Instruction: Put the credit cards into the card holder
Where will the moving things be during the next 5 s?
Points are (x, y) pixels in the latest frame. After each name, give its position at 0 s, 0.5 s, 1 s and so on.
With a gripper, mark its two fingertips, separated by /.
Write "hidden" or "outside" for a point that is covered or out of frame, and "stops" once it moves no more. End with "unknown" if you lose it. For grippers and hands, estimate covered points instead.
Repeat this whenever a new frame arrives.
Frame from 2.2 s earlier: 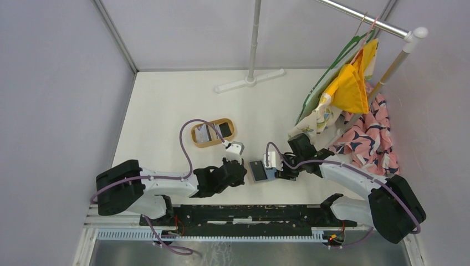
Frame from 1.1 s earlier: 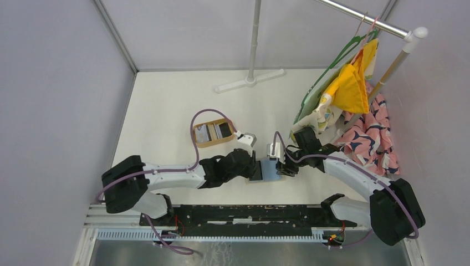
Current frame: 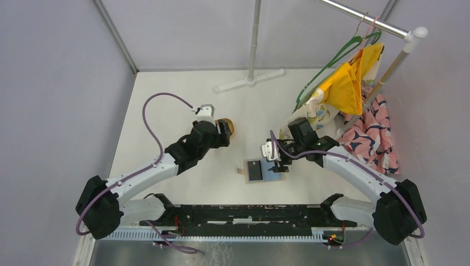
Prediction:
oval wooden tray of cards: (213, 132) (214, 132) (217, 134) (219, 136) (225, 139) (232, 141) (235, 143) (237, 143) stops
grey credit card with black stripe: hidden (218, 131) (221, 133) (224, 134) (229, 137) (237, 140) (240, 141) (241, 141) stops
robot's left gripper: (214, 134)/(229, 134) (186, 134)/(201, 129) (191, 135)/(196, 132) (195, 136)/(195, 136) (204, 141)/(204, 141) (211, 143)/(211, 143) (213, 145)/(213, 145) (214, 145)/(214, 145) (216, 144)/(216, 144) stops
robot's right gripper: (268, 169)/(264, 152) (244, 144)/(242, 122) (224, 136)/(228, 120) (216, 130)/(225, 122) (222, 135)/(232, 131) (230, 139)/(240, 137) (230, 141)/(237, 141) (229, 140)/(235, 141) (229, 142)/(235, 143) (229, 141)/(234, 143) (235, 136)/(239, 138)

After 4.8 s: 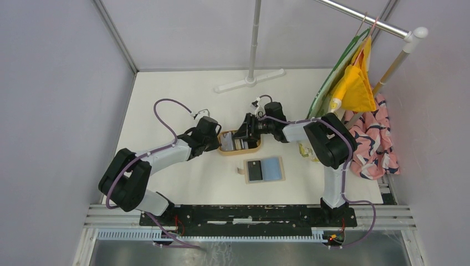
grey credit card with black stripe: (244, 141) (244, 141) (245, 140) (245, 138) (247, 137) (254, 148) (264, 156) (269, 158) (270, 158) (272, 159) (260, 160)
robot's left gripper: (218, 143)/(218, 143) (218, 143)/(218, 143) (218, 142)/(218, 142) (217, 143)/(217, 143) (214, 134)/(222, 131) (219, 130)/(231, 130) (232, 140)/(239, 147) (246, 146)/(251, 158) (253, 152)/(259, 162) (268, 155)/(268, 155) (255, 155)/(255, 155)
robot's right gripper: (233, 137)/(238, 139) (237, 137)/(240, 138) (241, 136)/(242, 136) (246, 133)/(246, 133) (248, 128)/(248, 128) (253, 144)/(253, 144) (266, 152)/(266, 152) (272, 151)/(272, 151) (274, 151)/(274, 151) (273, 152)/(273, 152) (276, 155)/(276, 139)

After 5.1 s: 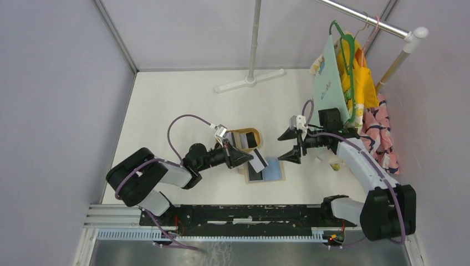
oval wooden tray of cards: (239, 141) (239, 141) (239, 141) (239, 140) (247, 132) stops
grey credit card with black stripe: (258, 160) (238, 152) (227, 155) (225, 158) (233, 162) (247, 167) (256, 169) stops
robot's left gripper: (253, 156)/(253, 156) (232, 149)/(232, 149) (223, 154)/(223, 154) (220, 156)/(220, 156) (228, 161)/(228, 161) (241, 164)/(241, 164) (253, 165)/(253, 165) stops
robot's right gripper: (278, 158)/(277, 140) (275, 172)/(272, 156) (251, 152)/(249, 143) (250, 148)/(250, 146) (255, 141)/(255, 140) (263, 143)/(264, 131) (277, 176)/(274, 165) (279, 177)/(276, 170) stops

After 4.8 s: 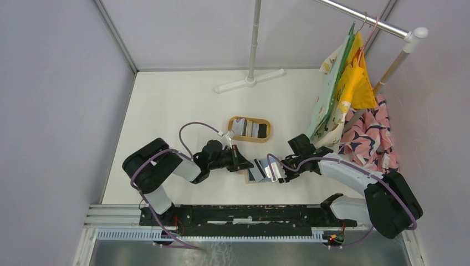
robot's left gripper: (253, 166)/(253, 166) (253, 167)/(253, 167) (255, 166)/(255, 166) (257, 167)/(257, 167) (259, 167)/(259, 167) (261, 166)/(261, 166) (262, 166)/(262, 166) (262, 166)/(262, 166) stops
robot's right gripper: (279, 177)/(277, 171) (279, 177)/(277, 171) (279, 177)/(277, 171) (279, 177)/(276, 170) (279, 177)/(276, 170) (279, 177)/(276, 170) (279, 177)/(275, 169) (261, 177)/(260, 175) (255, 170)/(255, 170) (258, 169)/(257, 169) (263, 169)/(263, 168)

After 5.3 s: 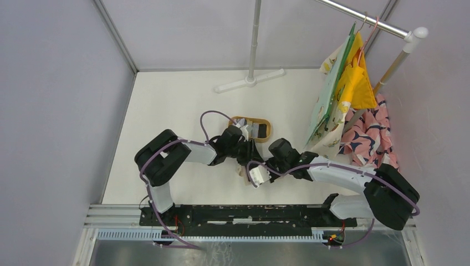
robot's left gripper: (259, 164)/(264, 163) (252, 162)/(257, 161) (236, 147)/(249, 150) (230, 162)/(241, 164) (239, 165)/(244, 166) (250, 168)/(254, 169) (254, 173)/(257, 173) stops
robot's right gripper: (268, 166)/(267, 165) (272, 168)/(270, 159) (272, 183)/(268, 161) (269, 176)/(272, 163) (269, 171)/(274, 164) (269, 164)/(274, 160) (268, 166)/(272, 163) (268, 168)/(272, 166) stops

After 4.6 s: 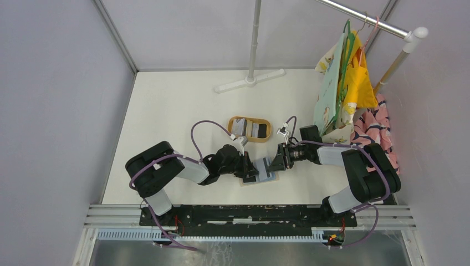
grey credit card with black stripe: (264, 168) (263, 167) (261, 166) (260, 165) hidden hidden hidden (248, 172) stops
robot's left gripper: (258, 172)/(258, 172) (257, 172)/(261, 173) (255, 171)/(263, 172) (256, 170)/(265, 170) (256, 169)/(264, 169) (252, 170)/(259, 169) (240, 168)/(248, 167) (223, 148)/(238, 150) (213, 134)/(230, 133) (219, 135)/(233, 134) (222, 128)/(233, 127)
robot's right gripper: (266, 170)/(268, 168) (265, 169)/(267, 167) (264, 173)/(265, 171) (261, 175)/(261, 171) (260, 176)/(259, 172) (259, 178)/(259, 174) (262, 174)/(261, 166) (270, 157)/(270, 138) (255, 136)/(259, 115) (245, 125)/(258, 119) (244, 129)/(253, 129)

